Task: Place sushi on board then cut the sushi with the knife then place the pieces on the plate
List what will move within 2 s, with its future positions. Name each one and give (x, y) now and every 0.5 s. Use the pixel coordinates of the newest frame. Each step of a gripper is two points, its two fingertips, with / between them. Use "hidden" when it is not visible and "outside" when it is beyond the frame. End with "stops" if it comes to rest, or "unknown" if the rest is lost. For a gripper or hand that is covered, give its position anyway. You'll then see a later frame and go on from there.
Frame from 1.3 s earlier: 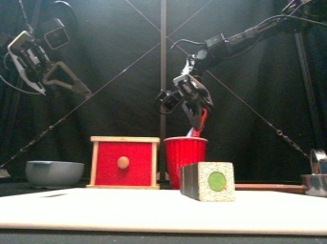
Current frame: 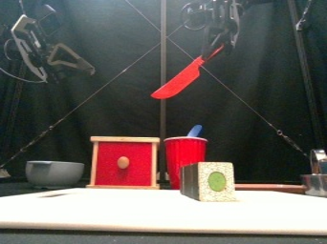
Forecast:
red plastic knife: (184, 76) (187, 85) (189, 92) (187, 96) (186, 101)
robot's left gripper: (89, 69)/(89, 69) (96, 65)/(93, 55) (118, 69)/(110, 45) (141, 92)/(139, 71) (152, 107)/(151, 89)
robot's right gripper: (203, 56)/(204, 58) (218, 72)/(218, 74) (225, 72)/(224, 74) (225, 75)/(224, 77) (226, 80)/(225, 82)

